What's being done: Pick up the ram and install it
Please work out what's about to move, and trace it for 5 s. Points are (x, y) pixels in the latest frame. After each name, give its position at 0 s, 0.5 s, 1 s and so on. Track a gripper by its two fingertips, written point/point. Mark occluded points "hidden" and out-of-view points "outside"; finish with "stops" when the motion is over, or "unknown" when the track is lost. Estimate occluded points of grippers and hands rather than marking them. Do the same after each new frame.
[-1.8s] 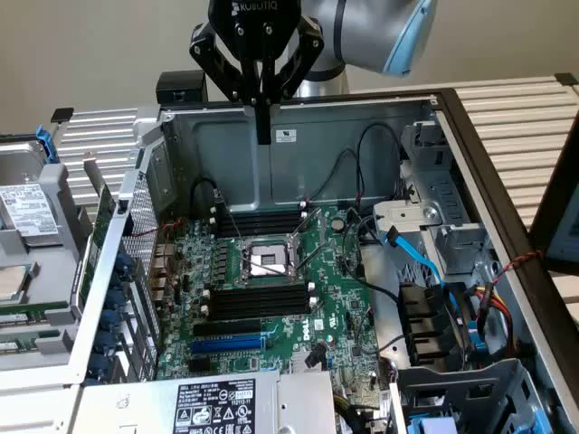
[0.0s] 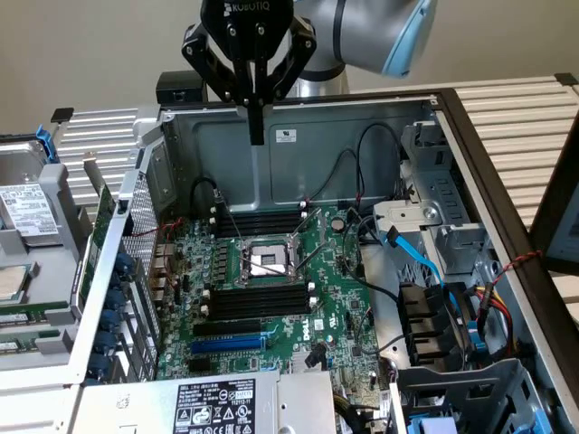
black robot gripper: (254, 145)/(261, 145) (235, 146)/(242, 146) (216, 148)/(223, 148) (197, 150)/(204, 150) (180, 153)/(187, 152) (163, 155)/(170, 154) (144, 157)/(151, 156) (121, 159)/(128, 159) (99, 161)/(106, 161) (77, 165)/(84, 165) (60, 168)/(67, 168)

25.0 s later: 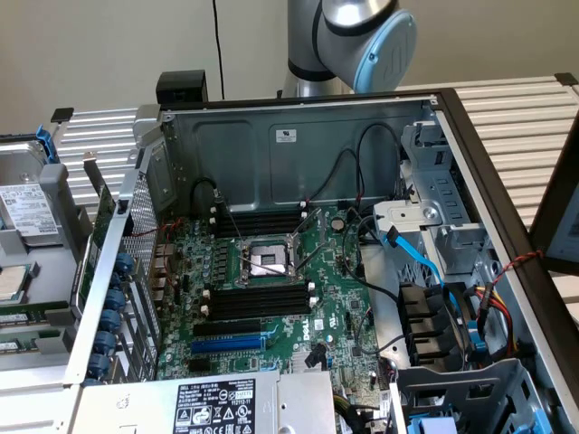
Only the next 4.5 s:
black robot gripper: outside outside (0, 312)/(7, 287) (2, 318)/(10, 293) (6, 325)/(14, 300) (9, 333)/(17, 308) (12, 340)/(21, 316) (15, 346)/(24, 321) (17, 349)/(25, 324) (18, 352)/(26, 326)

